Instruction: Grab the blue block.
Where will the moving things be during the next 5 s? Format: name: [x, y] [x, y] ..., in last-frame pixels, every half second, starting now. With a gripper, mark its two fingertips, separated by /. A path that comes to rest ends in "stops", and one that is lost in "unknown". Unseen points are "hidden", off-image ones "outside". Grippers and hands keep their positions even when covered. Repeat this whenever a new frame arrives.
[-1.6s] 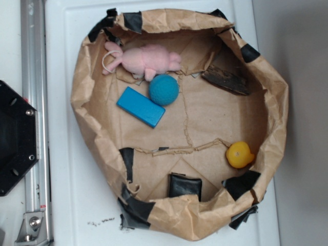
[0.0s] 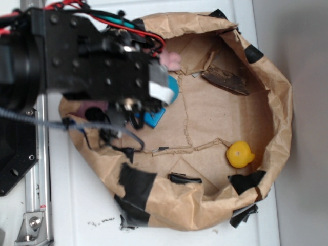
blue rectangular block: [141, 107] [141, 107] [141, 107] [141, 107] [141, 107] [140, 107] [137, 105] [134, 104] hidden hidden [154, 102]
pink plush bunny: [143, 60] hidden hidden [146, 57] [146, 57] [147, 56] [144, 53] [142, 51] [142, 51] hidden hidden
robot's right gripper: [133, 73]/[120, 120] [147, 66]/[135, 110] [166, 90]/[150, 132] [158, 111]/[139, 153] [167, 114]/[150, 156] [178, 107]/[161, 148] [152, 97]/[127, 132] [146, 83]/[120, 117] [144, 87]/[125, 116] [141, 91]/[125, 118] [172, 97]/[166, 138]

